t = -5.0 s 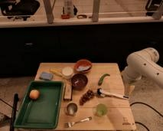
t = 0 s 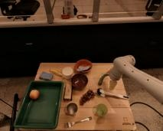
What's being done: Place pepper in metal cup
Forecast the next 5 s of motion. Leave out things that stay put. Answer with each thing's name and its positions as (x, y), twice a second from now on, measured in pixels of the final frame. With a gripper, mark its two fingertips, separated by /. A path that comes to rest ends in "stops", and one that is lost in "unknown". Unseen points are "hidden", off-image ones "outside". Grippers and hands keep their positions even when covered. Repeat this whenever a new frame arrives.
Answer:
green chili pepper: (103, 79) (103, 79) (103, 79) (103, 79) (103, 79) (103, 79) (104, 79) (105, 79) (107, 79) (108, 79) (109, 79)
robot's right gripper: (111, 90)/(107, 75) (110, 90)/(107, 75) (110, 90)/(107, 76) (109, 89)/(106, 75) (108, 88)/(103, 74) (106, 87)/(100, 74) (105, 87)/(101, 76) (104, 83)/(103, 80) (105, 82)/(104, 81) (110, 79)/(109, 78) (110, 80)/(109, 79)

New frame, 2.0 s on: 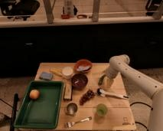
green chili pepper: (103, 79) (103, 79) (104, 79) (105, 79) (107, 79) (108, 79) (109, 79) (107, 81) (105, 83) (102, 84) (100, 86)
robot's right gripper: (108, 88)/(103, 74) (106, 87)/(100, 74) (105, 87)/(101, 76) (104, 83)/(103, 80) (105, 82)/(104, 81) (110, 79)/(109, 78) (110, 80)/(109, 79) (108, 80)/(108, 80) (107, 82)/(106, 81) (105, 84)/(105, 83) (103, 87)/(102, 86)

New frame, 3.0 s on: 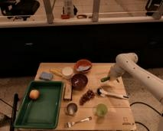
green chili pepper: (109, 79) (107, 81) (105, 83) (102, 84) (100, 86) (98, 88) (95, 89) (93, 91) (91, 93) (88, 94) (86, 96)
robot's right gripper: (110, 80)/(109, 79) (108, 80)/(108, 80) (107, 82)/(106, 81) (105, 84)/(105, 83) (103, 87)/(102, 86) (101, 89)/(100, 88) (99, 90)/(98, 89) (96, 91)/(96, 90) (93, 93)/(93, 92) (90, 94)/(89, 93) (87, 95)/(86, 95)

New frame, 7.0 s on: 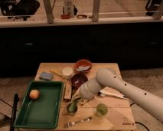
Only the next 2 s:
green chili pepper: (75, 104) (71, 106) (69, 108) (69, 108) (68, 109)
robot's right gripper: (75, 104)/(74, 103) (71, 105)/(70, 104) (70, 107)/(69, 106) (71, 108)/(69, 107) (69, 108)/(68, 107)

